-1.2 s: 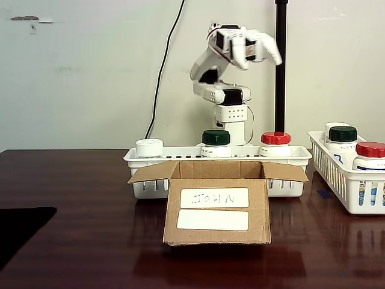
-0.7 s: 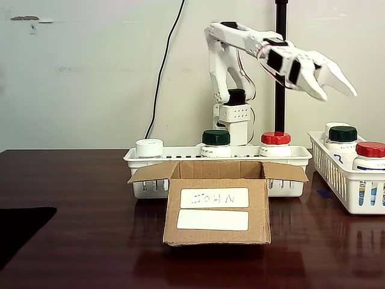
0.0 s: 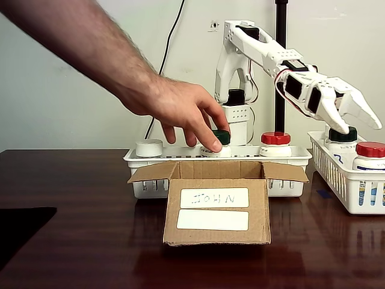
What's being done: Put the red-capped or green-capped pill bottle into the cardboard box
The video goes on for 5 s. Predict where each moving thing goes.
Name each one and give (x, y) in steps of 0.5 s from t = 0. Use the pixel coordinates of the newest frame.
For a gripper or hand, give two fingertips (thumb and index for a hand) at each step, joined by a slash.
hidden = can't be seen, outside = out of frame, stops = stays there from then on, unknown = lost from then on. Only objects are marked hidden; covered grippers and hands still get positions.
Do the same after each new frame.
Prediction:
green-capped pill bottle: (216, 161) (219, 133) (209, 147) (198, 181) stops
red-capped pill bottle: (369, 175) (369, 175) (369, 175) (368, 174) (361, 152) (321, 111) (267, 124) (243, 144) (238, 160) (242, 176) (244, 182)
white robot gripper: (347, 132)/(380, 128) (363, 137)/(384, 134) (365, 150)/(384, 144) (360, 162)/(384, 153) (357, 138)/(382, 133) (314, 93)/(346, 93) (248, 107)/(288, 105) (220, 129)/(261, 125) (215, 148)/(255, 144) (221, 148)/(261, 146) (238, 127)/(263, 127)
human hand: (219, 149)/(229, 136) (223, 118)/(231, 111) (209, 135)/(224, 125) (139, 158)/(168, 147) (53, 136)/(95, 129) outside outside outside outside outside outside

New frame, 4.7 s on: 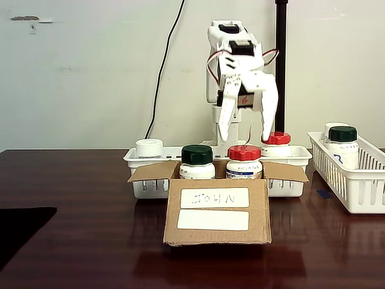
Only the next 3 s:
white robot gripper: (224, 140)/(265, 140) (247, 118)/(261, 118) (252, 129)/(260, 129) (244, 146)/(252, 146) (243, 150)/(251, 149) (241, 152)/(249, 151) (241, 153)/(248, 151)

